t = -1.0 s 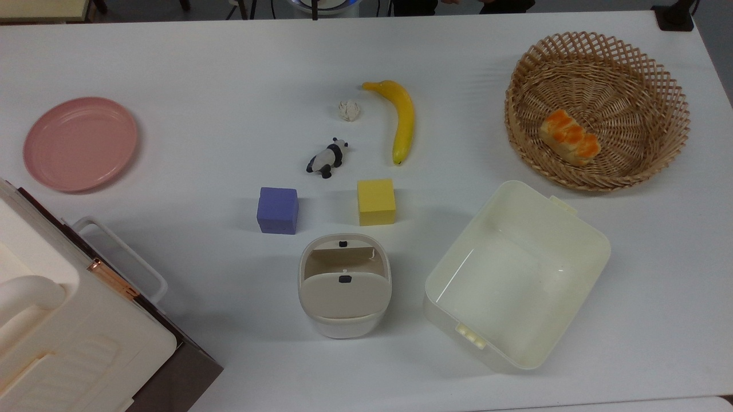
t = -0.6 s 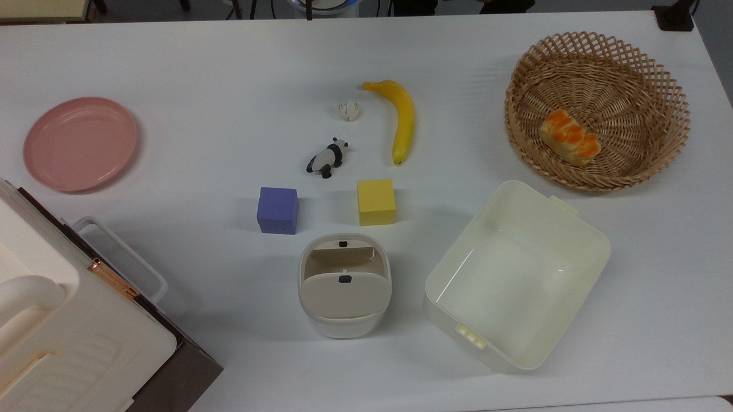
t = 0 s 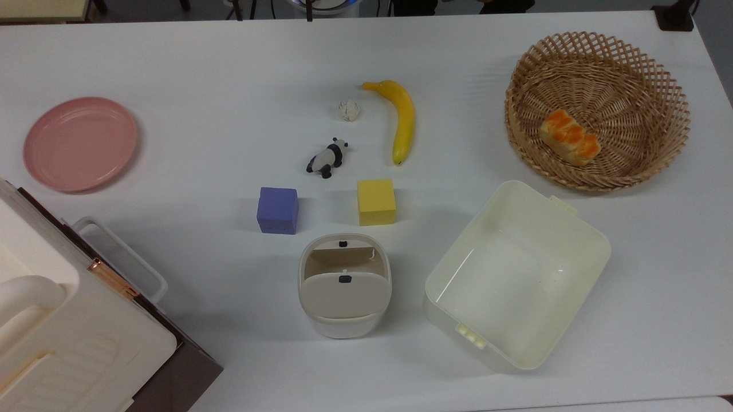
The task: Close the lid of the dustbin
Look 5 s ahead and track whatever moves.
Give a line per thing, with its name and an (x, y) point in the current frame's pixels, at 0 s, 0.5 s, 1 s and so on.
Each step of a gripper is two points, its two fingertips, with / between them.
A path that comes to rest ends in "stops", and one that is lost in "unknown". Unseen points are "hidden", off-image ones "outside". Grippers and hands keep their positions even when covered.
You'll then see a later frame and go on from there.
gripper: (247, 23)/(309, 23) (248, 25)/(308, 24) (275, 31)/(283, 31) (279, 31)/(280, 31) (275, 50)/(276, 50) (267, 84)/(268, 84) (266, 139)/(267, 139) (280, 200)/(281, 200) (295, 240)/(296, 239) (311, 282)/(312, 282) (347, 307)/(348, 307)

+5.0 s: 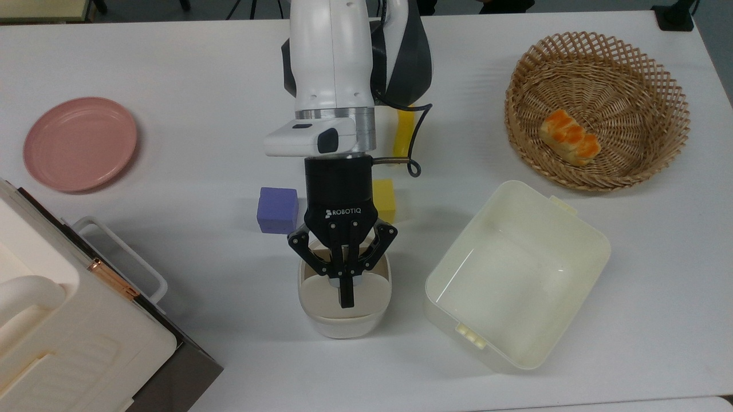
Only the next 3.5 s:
white dustbin lid: (345, 295) (345, 289) (345, 279) stops
gripper: (347, 307)/(347, 307) (341, 285)/(342, 285) (338, 265)/(339, 265) (339, 264)/(340, 264) (338, 263)/(339, 263) (316, 182)/(316, 182) (291, 75)/(292, 75) (286, 37)/(292, 36)

